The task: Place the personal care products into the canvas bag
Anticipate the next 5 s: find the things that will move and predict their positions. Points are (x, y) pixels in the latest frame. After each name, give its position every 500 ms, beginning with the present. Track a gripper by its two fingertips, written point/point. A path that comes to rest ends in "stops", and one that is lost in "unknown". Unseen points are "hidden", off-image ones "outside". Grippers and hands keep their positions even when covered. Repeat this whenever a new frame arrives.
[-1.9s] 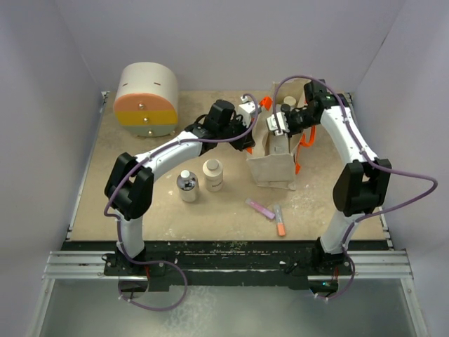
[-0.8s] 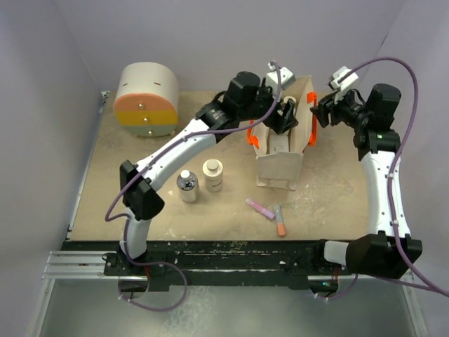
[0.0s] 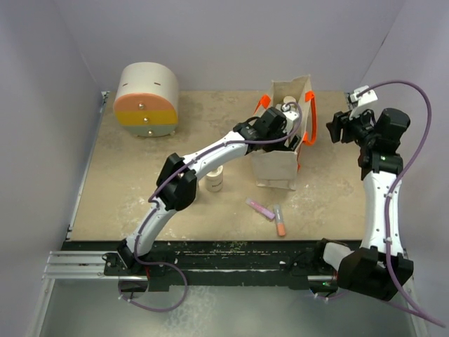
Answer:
robot's left gripper: (274, 147)/(291, 159) (269, 157)/(287, 169) (271, 163)/(288, 175) (274, 163)/(288, 174) (273, 160)/(285, 171) (275, 146)/(286, 157) (284, 128)/(284, 128) (275, 118)/(281, 124) (254, 112)/(270, 120) (263, 130)/(269, 132) (262, 130)/(262, 130)
robot's right gripper: (328, 123)/(344, 117) (327, 129)/(342, 124) (325, 134)/(341, 129) (324, 137)/(339, 132) (324, 136)/(339, 131) (324, 135)/(339, 130) (323, 135)/(338, 130) (315, 120)/(330, 110) (283, 121)/(295, 110) (286, 139)/(298, 121) (285, 153)/(293, 135)

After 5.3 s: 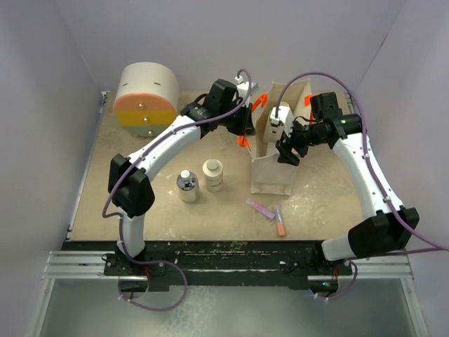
canvas bag with orange handles: (278, 138) (270, 143) (268, 145) (267, 147) (267, 148) (267, 148) (268, 149) (270, 152) (272, 153) stops
white bottle with dark cap: (275, 156) (266, 160) (266, 162) (267, 163) (268, 163) (268, 163) (268, 163) (267, 165) stops
cream square bottle, dark cap: (274, 126) (268, 132) (268, 133) (270, 135) (270, 135) (270, 135) (270, 135) (270, 137) (270, 138) stops
bottle with beige cap: (282, 114) (275, 119) (274, 121) (274, 121) (274, 121) hidden (274, 122) (273, 123) stops
robot's left gripper: (255, 132)/(255, 132) (248, 137)/(249, 137) (252, 144)/(252, 144) (254, 150)/(254, 150) (255, 149)/(255, 149) (255, 149)/(255, 149) (257, 154)/(257, 154) (253, 162)/(253, 162) (249, 165)/(249, 165) (248, 170)/(248, 170) (247, 173)/(247, 173)
robot's right gripper: (277, 160)/(283, 143) (268, 174)/(271, 161) (267, 190)/(267, 181) (266, 175)/(269, 162) (269, 133)/(276, 120) (264, 167)/(264, 157) (261, 193)/(260, 184) (264, 191)/(263, 183) (270, 174)/(272, 166) (276, 189)/(276, 179) (276, 188)/(277, 179)

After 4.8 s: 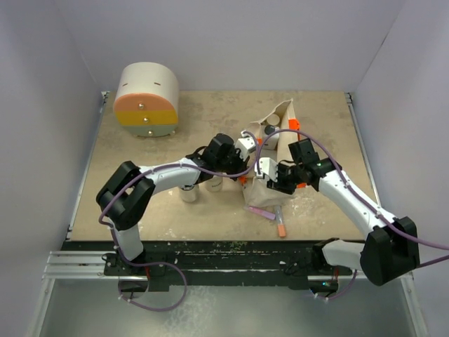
canvas bag with orange handles: (272, 157) (273, 156) (271, 152) (271, 149) (272, 148) (273, 148) (274, 148) (274, 148) (274, 149) stops
grey and orange tube: (279, 221) (279, 221) (279, 221) (279, 221) (279, 221) (279, 221) (279, 221) (279, 221) (279, 221) (281, 230) (281, 230)
robot's left gripper: (247, 173)/(247, 173) (248, 172)/(248, 172) (250, 165)/(250, 165) (251, 161)/(251, 161) (251, 157)/(251, 157) (250, 155)/(250, 155) (250, 155)/(250, 155) (251, 155)/(251, 155) stops
robot's right gripper: (274, 189)/(275, 180) (277, 169)/(282, 158) (261, 149)/(274, 138) (257, 157)/(273, 152) (261, 156)/(278, 153) (259, 162)/(281, 160) (259, 163)/(281, 163) (254, 161)/(276, 162) (254, 160)/(271, 161) (255, 166)/(273, 166) (263, 160)/(282, 157)

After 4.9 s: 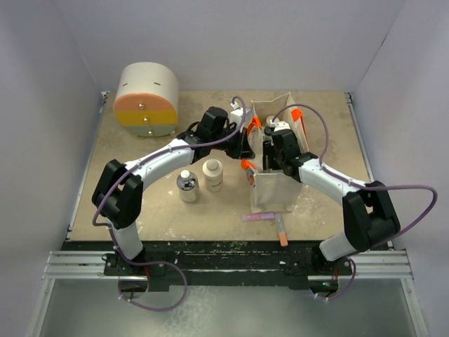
white bottle with dark cap: (275, 170) (278, 156) (278, 152) (280, 147) (281, 128) (280, 100) (278, 94) (274, 96) (271, 101) (263, 104) (242, 92)
robot's left gripper: (253, 155)/(253, 155) (252, 144)/(252, 144) (251, 144)/(251, 144) (250, 137)/(257, 142) (254, 119)/(266, 129) (258, 103)/(272, 119) (260, 100)/(275, 115) (269, 98)/(278, 108) (268, 102)/(275, 108) (261, 116)/(268, 120) (232, 91)/(239, 85)
robot's right gripper: (262, 162)/(280, 159) (265, 144)/(284, 140) (266, 141)/(285, 136) (268, 135)/(287, 130) (275, 109)/(296, 106) (277, 79)/(298, 81) (276, 72)/(296, 77) (274, 75)/(292, 82) (274, 80)/(291, 87) (288, 69)/(313, 73) (278, 85)/(305, 66)

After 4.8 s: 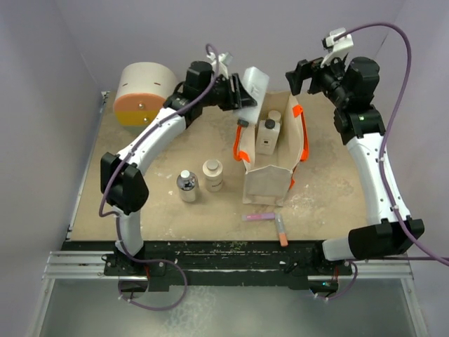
white bottle with dark cap: (251, 96) (224, 84) (214, 80) (213, 79) (214, 79) (214, 79) (232, 88) (253, 99) (273, 100) (274, 110) (278, 116)
robot's left gripper: (247, 102)/(255, 101) (218, 88)/(224, 78) (215, 89)/(220, 77) (215, 88)/(219, 76) (214, 87)/(219, 75) (213, 87)/(218, 75) (222, 87)/(228, 69) (230, 84)/(237, 64) (226, 80)/(238, 64) (222, 80)/(238, 72) (232, 85)/(245, 88)
robot's right gripper: (287, 73)/(314, 62) (250, 104)/(266, 76) (228, 112)/(236, 83) (216, 109)/(223, 83) (216, 98)/(223, 78) (215, 96)/(221, 82) (226, 93)/(234, 79) (241, 98)/(249, 85) (257, 89)/(269, 77) (267, 101)/(277, 89) (273, 105)/(283, 94)

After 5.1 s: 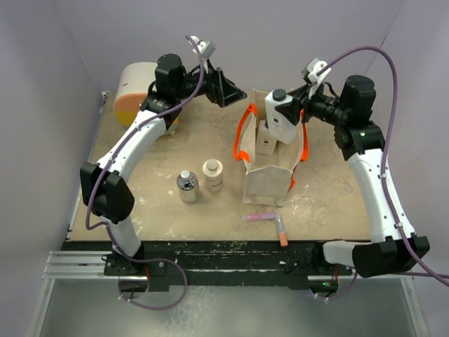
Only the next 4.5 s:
white bottle with dark cap: (281, 117) (275, 125) (275, 126) (274, 128) (273, 131) (268, 139) (270, 146) (270, 149) stops
robot's left gripper: (236, 84)/(247, 94) (258, 91)/(259, 113) (271, 102)/(269, 120) (271, 108)/(269, 120) (270, 116)/(270, 127) (266, 126)/(267, 136) (268, 133)/(269, 143) (266, 132)/(268, 145) (269, 123)/(270, 144) (266, 113)/(268, 137)
robot's right gripper: (276, 105)/(285, 94) (272, 113)/(278, 102) (272, 115)/(277, 103) (272, 117)/(277, 105) (272, 125)/(276, 113) (270, 135)/(272, 124) (272, 141)/(274, 130) (272, 143)/(273, 132) stops

